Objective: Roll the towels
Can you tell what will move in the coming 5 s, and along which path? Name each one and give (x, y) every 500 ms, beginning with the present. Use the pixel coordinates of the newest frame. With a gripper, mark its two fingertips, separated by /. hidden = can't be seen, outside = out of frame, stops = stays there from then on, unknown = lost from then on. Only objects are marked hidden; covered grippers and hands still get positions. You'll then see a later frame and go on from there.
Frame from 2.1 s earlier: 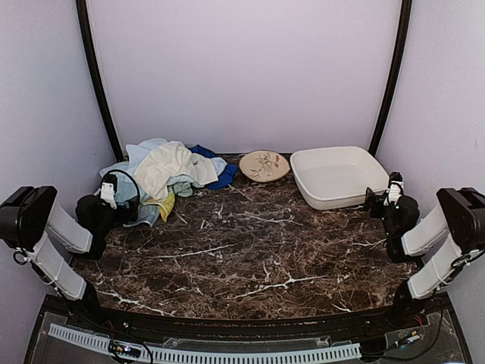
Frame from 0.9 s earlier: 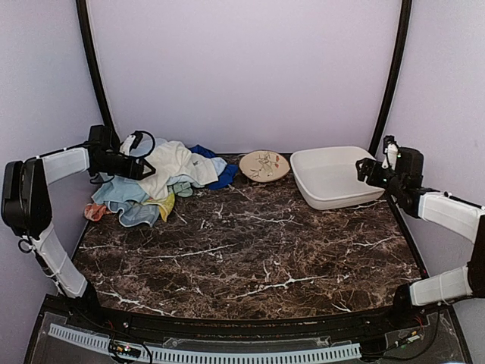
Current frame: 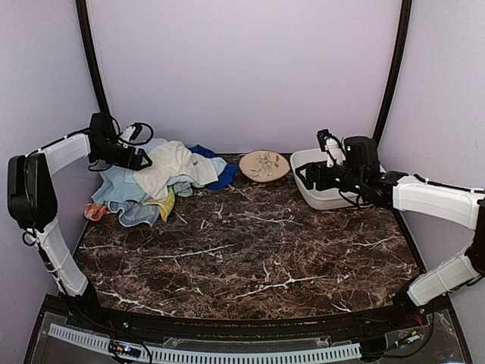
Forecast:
cream towel: (171, 167) (171, 167) (176, 168) (200, 175) (243, 194) (234, 249) (225, 253) (230, 251) (242, 246) (255, 241) (260, 243)
robot's left gripper: (136, 161)/(151, 164) (138, 169)/(150, 171) (151, 172)/(152, 172) (200, 154)/(200, 154) (228, 125)/(228, 125) (197, 213)/(199, 215) (179, 203)/(189, 219) (188, 228)/(196, 245) (187, 225)/(194, 241) (192, 238)/(194, 258) (214, 241)/(213, 261)
robot's right gripper: (295, 172)/(315, 168) (289, 176)/(307, 172) (291, 177)/(306, 174) (293, 171)/(306, 168) (306, 162)/(321, 159) (300, 183)/(315, 178) (273, 231)/(288, 224) (268, 243)/(279, 239) (277, 230)/(278, 230) (300, 210)/(300, 210) (299, 215)/(300, 215)

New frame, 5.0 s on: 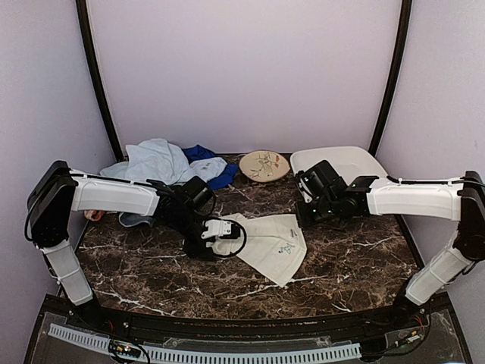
cream towel: (261, 243) (265, 237) (268, 240) (268, 241) (268, 241) (268, 241) (268, 240) (262, 236) (229, 224) (234, 240) (238, 243)
robot's left gripper: (214, 242)/(213, 259) (200, 221)/(200, 222) (178, 208)/(182, 227) (201, 228)/(197, 253) (226, 259)/(211, 277) (226, 251)/(213, 267) (218, 256)/(216, 258) (207, 189)/(207, 190) (159, 183)/(159, 184) (161, 198)/(161, 199) (168, 207)/(169, 209)
robot's right gripper: (299, 215)/(300, 215) (310, 205)/(310, 205) (315, 200)/(315, 200) (314, 204)/(315, 204) (312, 205)/(312, 205) (311, 206)/(311, 206) (311, 203)/(312, 203) (316, 200)/(316, 200) (334, 191)/(334, 191) (331, 205)/(331, 205) (322, 207)/(323, 207)

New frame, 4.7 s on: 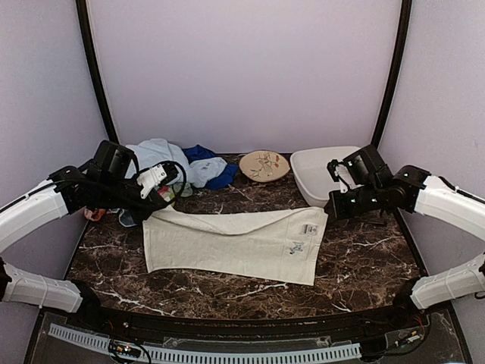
cream towel: (236, 243) (239, 243) (241, 245) (244, 245) (249, 251) (252, 256) (252, 256) (252, 256) (252, 256) (248, 252) (245, 248)
robot's left gripper: (166, 203)/(166, 204) (168, 203)/(169, 204) (166, 204)/(173, 212) (177, 248)/(178, 261) (183, 269)/(181, 282) (187, 209)/(191, 217) (186, 220)/(190, 227) (188, 221)/(192, 227) (192, 225)/(192, 226) (187, 210)/(188, 210) (174, 215)/(174, 216)
robot's right gripper: (326, 209)/(327, 209) (317, 206)/(317, 206) (313, 207)/(314, 207) (314, 207)/(314, 206) (324, 210)/(324, 210) (322, 212)/(322, 212) (319, 212)/(319, 212) (315, 211)/(315, 211) (314, 211)/(315, 211) (317, 210)/(318, 210) (320, 209)/(320, 209)

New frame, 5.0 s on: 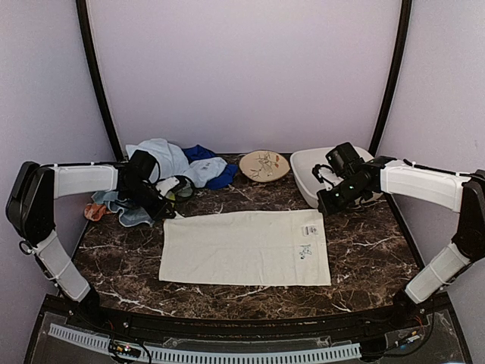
cream towel: (246, 249) (242, 239) (243, 241) (241, 252) (241, 257) (242, 260) (243, 262) (244, 263) (246, 265) stops
robot's left gripper: (174, 215)/(174, 216) (177, 193)/(178, 194) (174, 199)/(174, 200) (170, 215)/(170, 216) (167, 222)/(167, 223) (165, 231)/(165, 232) (161, 246)/(162, 252) (156, 234)/(161, 254) (177, 233)/(182, 246) (173, 233)/(180, 248) (171, 233)/(178, 248)
robot's right gripper: (320, 209)/(320, 209) (321, 207)/(322, 207) (326, 214)/(326, 214) (326, 239)/(326, 239) (325, 249)/(325, 248) (328, 258)/(328, 258) (323, 278)/(330, 276) (320, 270)/(334, 267) (311, 247)/(319, 248) (327, 252)/(339, 253) (321, 258)/(329, 259)

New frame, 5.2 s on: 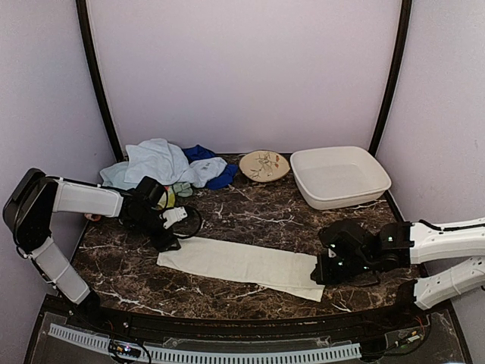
robot's right gripper: (312, 276)/(313, 276) (310, 293)/(311, 293) (316, 290)/(317, 290) (326, 274)/(333, 274) (310, 274)/(320, 274) (311, 278)/(320, 278) (317, 276)/(318, 276) (318, 275)/(319, 275) (320, 289)/(320, 289) (308, 273)/(319, 274) (286, 255)/(288, 256)

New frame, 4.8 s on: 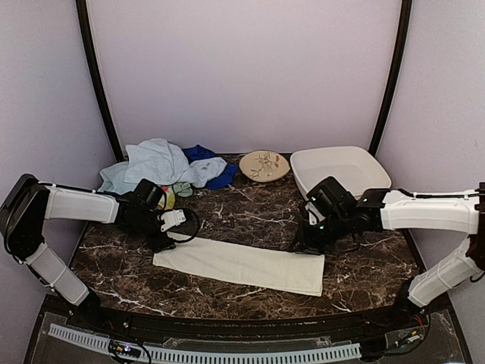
cream towel: (241, 265) (241, 265) (241, 265) (241, 265) (251, 264) (265, 262) (273, 259) (255, 259) (237, 258) (234, 260) (232, 262)
robot's left gripper: (166, 228)/(173, 247) (167, 228)/(173, 247) (167, 227)/(173, 247) (166, 224)/(173, 245) (163, 227)/(169, 250) (173, 233)/(177, 258) (189, 227)/(194, 255) (164, 228)/(173, 249) (155, 229)/(164, 248) stops
robot's right gripper: (290, 250)/(295, 251) (295, 263)/(297, 264) (303, 265)/(308, 267) (310, 257)/(328, 259) (309, 264)/(318, 265) (323, 255)/(324, 255) (346, 235)/(347, 235) (282, 234)/(283, 234) (231, 235)/(232, 235) (215, 240)/(216, 240) (203, 246)/(206, 246)

